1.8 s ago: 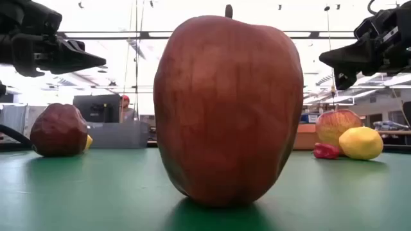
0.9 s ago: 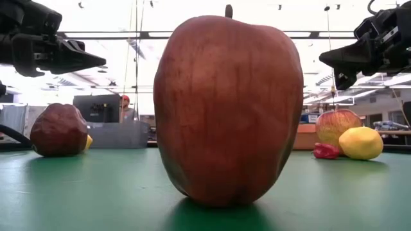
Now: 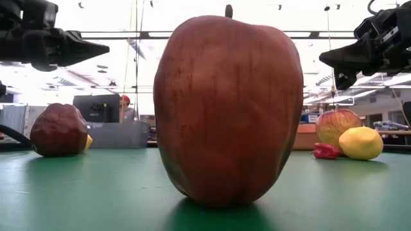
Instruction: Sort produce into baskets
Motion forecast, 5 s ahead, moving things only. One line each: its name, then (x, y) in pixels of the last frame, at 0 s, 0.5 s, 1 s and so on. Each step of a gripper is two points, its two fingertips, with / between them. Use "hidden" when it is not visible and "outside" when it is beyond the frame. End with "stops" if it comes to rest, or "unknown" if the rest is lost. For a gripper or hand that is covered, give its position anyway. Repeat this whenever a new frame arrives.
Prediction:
robot's left gripper: (109, 50)/(109, 50) (110, 43)/(110, 43) (105, 26)/(105, 25) (100, 16)/(100, 15) (100, 16)/(100, 14) (131, 44)/(132, 34) (166, 46)/(169, 35) (191, 54)/(194, 44) (192, 60)/(195, 50) stops
robot's right gripper: (321, 57)/(319, 59) (321, 57)/(319, 59) (318, 30)/(317, 33) (314, 40)/(314, 43) (285, 34)/(286, 36) (275, 33)/(276, 34) (304, 46)/(305, 48) (336, 65)/(339, 69) (341, 92)/(345, 99) (333, 107)/(338, 112) (336, 109)/(337, 111)

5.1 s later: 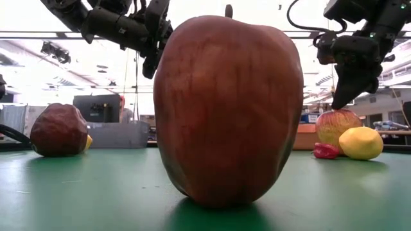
red-yellow apple: (338, 131) (318, 112) (294, 99) (297, 124) (301, 132) stops
robot's left gripper: (192, 62)/(195, 53) (192, 62)/(195, 52) (191, 61)/(195, 52) (191, 59)/(195, 51) (191, 60)/(195, 51) (183, 75)/(189, 68) (181, 82)/(187, 75) (167, 102)/(173, 98) (165, 104)/(172, 99) (161, 108)/(168, 103) (161, 107)/(168, 103)
robot's right gripper: (336, 110)/(336, 110) (307, 78)/(307, 78) (293, 80)/(293, 80) (296, 115)/(297, 115) (298, 121)/(299, 121) (284, 94)/(292, 97) (238, 84)/(244, 91) (208, 94)/(214, 100) (199, 109)/(206, 113) (191, 115)/(203, 122) (192, 131)/(207, 136)

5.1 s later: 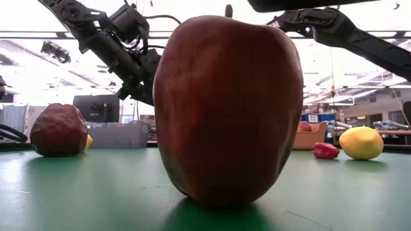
wrinkled dark red apple: (59, 130) (59, 130) (59, 130) (59, 130) (59, 130) (59, 130) (59, 130) (59, 130) (59, 130) (77, 121) (94, 112)
robot's left gripper: (162, 107)/(168, 103) (162, 107)/(168, 103) (162, 107)/(168, 103) (162, 104)/(170, 101) (162, 103)/(170, 99) (163, 103)/(171, 99) (167, 96)/(174, 87) (97, 101)/(101, 92) (67, 108)/(71, 96) (60, 127)/(64, 113) (76, 119)/(82, 106)
robot's right gripper: (191, 134)/(207, 139) (199, 107)/(210, 113) (243, 89)/(254, 92) (259, 113)/(272, 116) (259, 132)/(273, 133) (260, 131)/(277, 132) (242, 86)/(257, 94) (230, 78)/(244, 90) (221, 90)/(232, 104) (214, 86)/(226, 101) (212, 78)/(225, 100)

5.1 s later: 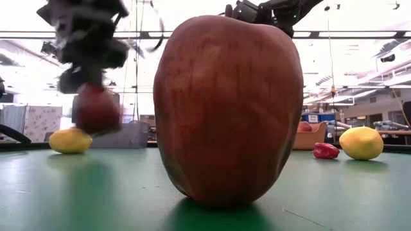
wrinkled dark red apple: (98, 110) hidden (196, 6) (197, 3) (197, 2) (199, 1) (200, 1) hidden hidden hidden hidden
robot's left gripper: (99, 105)/(105, 88) (169, 67)/(177, 46) (186, 9)/outside (191, 14)/outside (192, 7)/outside (192, 3)/outside (195, 6)/outside (193, 40)/(194, 8) (191, 50)/(194, 19) (191, 52)/(194, 23) (184, 69)/(191, 43)
robot's right gripper: (212, 69)/(224, 96) (228, 7)/(227, 43) outside/(222, 3) outside/(209, 12) outside/(211, 10) outside/(215, 6) outside/(201, 10) (220, 23)/(227, 47) (265, 101)/(280, 103) (278, 130)/(291, 129) (275, 110)/(290, 110)

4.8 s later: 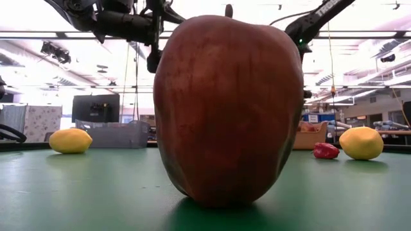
robot's left gripper: (190, 56)/(194, 27) (188, 54)/(189, 29) (183, 83)/(177, 63) (209, 103)/(200, 79) (221, 133)/(222, 120) (237, 66)/(240, 44) (227, 0)/outside outside outside (228, 22)/outside (227, 52)/(225, 22)
robot's right gripper: (275, 120)/(290, 120) (256, 81)/(273, 90) (237, 47)/(258, 68) (264, 59)/(287, 73) (272, 59)/(290, 73) (255, 1)/(268, 34) outside outside outside (233, 12)/(244, 32) (271, 81)/(287, 87)

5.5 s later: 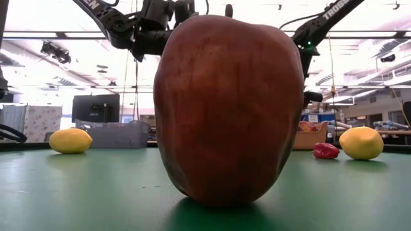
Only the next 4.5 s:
robot's left gripper: (224, 61)/(224, 31) (225, 60)/(224, 31) (225, 60)/(224, 31) (225, 58)/(224, 33) (224, 56)/(224, 37) (225, 55)/(224, 37) (221, 40)/(218, 26) (222, 18)/outside outside outside
robot's right gripper: (277, 117)/(293, 121) (274, 113)/(294, 120) (283, 97)/(302, 103) (283, 109)/(285, 109) (287, 122)/(288, 122) (285, 117)/(286, 117) (274, 68)/(278, 72) (276, 34)/(278, 40) (278, 9)/(280, 19) outside/(283, 5)

